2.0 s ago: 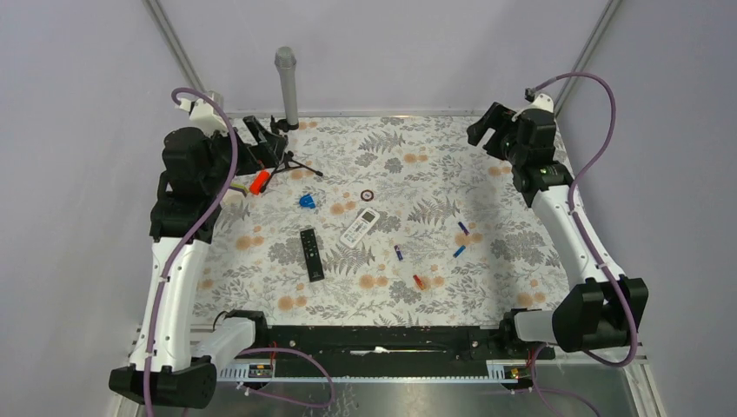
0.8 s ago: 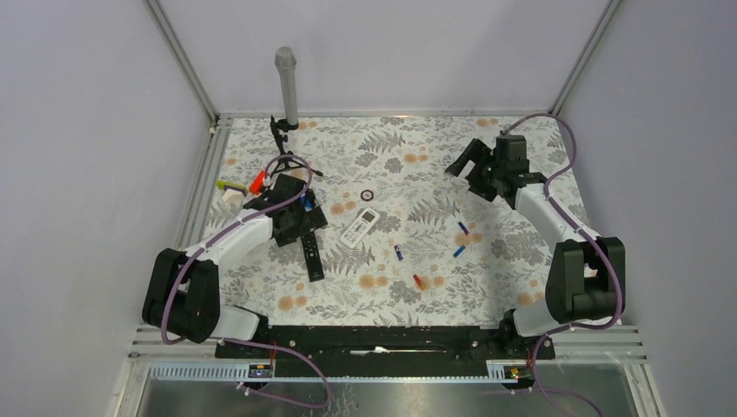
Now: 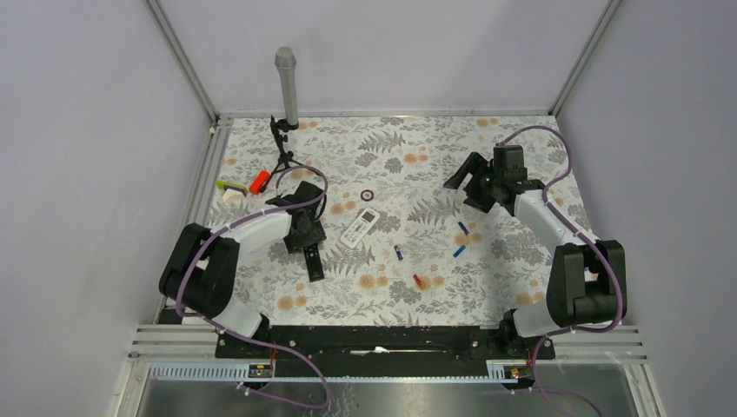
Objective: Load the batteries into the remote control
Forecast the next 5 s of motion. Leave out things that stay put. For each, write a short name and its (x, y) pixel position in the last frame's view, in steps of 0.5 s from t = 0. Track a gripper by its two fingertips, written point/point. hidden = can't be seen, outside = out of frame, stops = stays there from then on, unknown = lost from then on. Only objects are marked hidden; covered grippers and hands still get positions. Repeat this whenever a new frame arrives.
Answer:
black remote control: (312, 255) (313, 250) (343, 193) (366, 164) (371, 156) (364, 157) (361, 165) (355, 167) (336, 145) (343, 135) (351, 128)
black battery cover: hidden hidden (344, 213) (368, 188) (374, 181) (367, 181) hidden hidden (349, 165) (358, 154) (368, 146)
robot's left gripper: (301, 249)/(318, 242) (307, 242)/(319, 238) (338, 184)/(349, 180) (365, 152)/(372, 148) (371, 141)/(376, 137) (356, 149)/(375, 138) (351, 158)/(365, 150) (354, 159)/(357, 158) (329, 133)/(332, 131) (336, 119)/(337, 117) (342, 116)/(342, 114)
robot's right gripper: (445, 185)/(464, 200) (435, 189)/(455, 202) (381, 187)/(394, 187) (370, 191)/(374, 185) (366, 179)/(366, 177) (357, 176)/(363, 173) (358, 188)/(368, 182) (357, 192)/(369, 185) (371, 158)/(392, 156) (363, 136)/(364, 150) (361, 136)/(360, 145)

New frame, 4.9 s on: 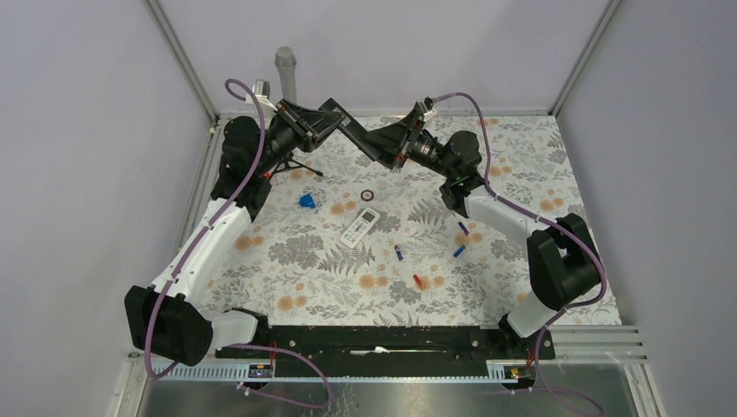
black remote control: (351, 128) (348, 125) (344, 123) (348, 131) (351, 140) (347, 138) (339, 130) (334, 130) (332, 131) (327, 128) (326, 128)
black battery cover: (368, 146) (366, 144) (363, 141) (366, 150) (366, 159) (363, 157) (358, 148) (353, 148) (350, 151) (346, 147) (344, 146)
robot's left gripper: (342, 116)/(343, 113) (339, 116)/(340, 114) (337, 112)/(337, 109) (341, 118)/(341, 115) (342, 125)/(342, 122) (339, 126)/(339, 123) (329, 117)/(329, 114) (324, 117)/(324, 114) (320, 117)/(321, 115) stops
robot's right gripper: (361, 136)/(360, 145) (363, 143)/(363, 148) (362, 141)/(362, 153) (352, 135)/(350, 148) (353, 147)/(352, 150) (351, 151)/(350, 154) (349, 143)/(351, 157) (352, 150)/(353, 158) (353, 158)/(355, 164) (352, 149)/(356, 164) (353, 140)/(353, 154)

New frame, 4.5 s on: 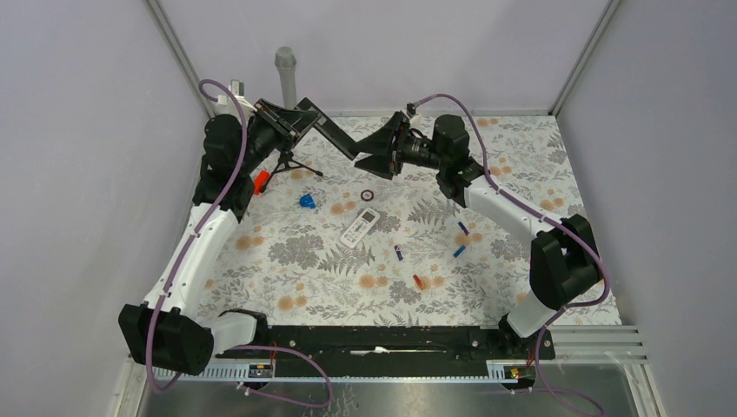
black remote control: (327, 128) (326, 127) (325, 127) (324, 127) (322, 139) (329, 160) (334, 164) (345, 169) (351, 172) (347, 170) (330, 168)
black battery cover: (346, 146) (344, 146) (343, 146) (342, 145) (372, 139) (402, 194) (409, 212) stops
robot's left gripper: (316, 115)/(317, 112) (316, 113)/(317, 111) (316, 113)/(317, 111) (313, 113)/(315, 111) (313, 127)/(315, 126) (322, 146)/(325, 145) (328, 150)/(330, 149) (338, 154)/(340, 154) (352, 155)/(352, 155) (358, 158)/(358, 158) (332, 156)/(335, 155)
robot's right gripper: (352, 147)/(355, 162) (353, 140)/(353, 153) (353, 150)/(354, 154) (354, 150)/(354, 153) (380, 139)/(381, 142) (405, 196)/(407, 199) (410, 208)/(425, 222) (371, 178)/(385, 177) (350, 192)/(351, 191) (347, 192)/(348, 190) (374, 193)/(387, 190)

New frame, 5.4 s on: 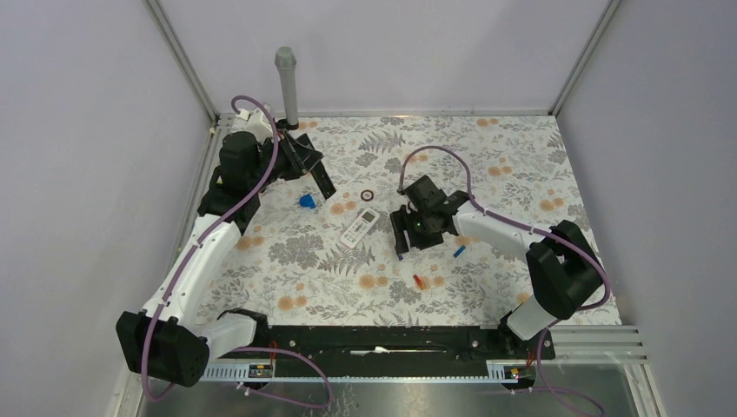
black remote control: (316, 167) (316, 169) (316, 169) (316, 169) (321, 168) (336, 164) (350, 165) stops
red-orange battery: (418, 281) (418, 281) (418, 281) (421, 281) (414, 254) (376, 185) (360, 180) (359, 178) (358, 177) (357, 176) hidden
robot's left gripper: (316, 154)/(320, 153) (315, 157)/(319, 156) (316, 157)/(319, 156) (316, 157)/(320, 155) (320, 157)/(323, 155) (340, 151)/(342, 150) (355, 149)/(356, 148) stops
robot's right gripper: (398, 253)/(419, 247) (402, 263)/(421, 258) (412, 279)/(424, 274) (417, 279)/(422, 276) (417, 259)/(419, 258) (370, 167)/(373, 166) (356, 170)/(358, 169) (356, 172)/(358, 170) (354, 175)/(356, 173) (354, 181)/(360, 177) (344, 179)/(365, 165)

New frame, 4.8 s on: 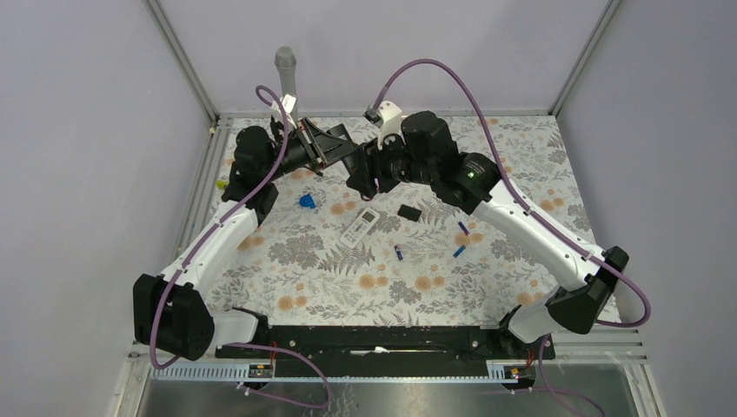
black remote control: (351, 161) (350, 159) (350, 152) (349, 151) (347, 150) (347, 150) (347, 150) (347, 144) (337, 144) (322, 155) (322, 159)
red-orange battery: hidden hidden (359, 174) (359, 173) (358, 171) (358, 170) (358, 170) (358, 162) (348, 161) (332, 173) (331, 176)
robot's left gripper: (357, 146)/(357, 145) (357, 144)/(357, 143) (353, 137)/(354, 136) (351, 134)/(351, 133) (350, 134)/(350, 133) (350, 134)/(350, 133) (350, 134)/(351, 132) (351, 128)/(350, 126) (339, 124)/(340, 122) (323, 143)/(325, 141) (323, 146)/(325, 144)
robot's right gripper: (348, 182)/(362, 171) (342, 176)/(369, 161) (349, 155)/(375, 157) (346, 149)/(359, 159) (347, 153)/(355, 159) (348, 157)/(354, 162) (348, 158)/(353, 162) (348, 160)/(353, 163) (357, 154)/(368, 158) (380, 186)/(399, 188) (390, 252)/(412, 246)

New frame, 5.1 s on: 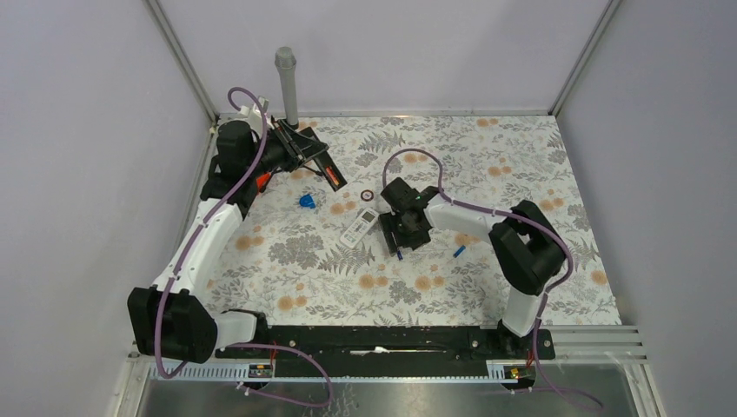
black remote control: (322, 159) (322, 159) (322, 157) (323, 159) (356, 196) (361, 194) (363, 195) (365, 196) (365, 196) (365, 195) (364, 182)
red-orange battery: (332, 176) (332, 176) (331, 175) (332, 177) (361, 211) (366, 207) (368, 210) (368, 211) (368, 211) (369, 211) (370, 196)
blue-purple battery: (398, 252) (403, 251) (408, 249) (400, 226) (387, 203) (383, 213) (379, 211) (376, 210) (375, 212) (375, 210) (375, 194)
robot's left gripper: (323, 147)/(326, 145) (323, 147)/(325, 145) (321, 146)/(323, 144) (325, 146)/(327, 145) (357, 184)/(358, 182) (363, 182)/(364, 180) (366, 184)/(367, 182) (367, 185)/(368, 183) (367, 186)/(368, 183) (368, 185)/(369, 182) (368, 171)/(368, 169)
robot's right gripper: (393, 254)/(412, 248) (400, 250)/(407, 248) (407, 249)/(407, 249) (399, 221)/(399, 221) (385, 200)/(385, 200) (381, 212)/(381, 212) (380, 213)/(380, 213) (376, 212)/(377, 212) (373, 212)/(377, 210) (369, 213)/(380, 208) (381, 167)/(407, 166)

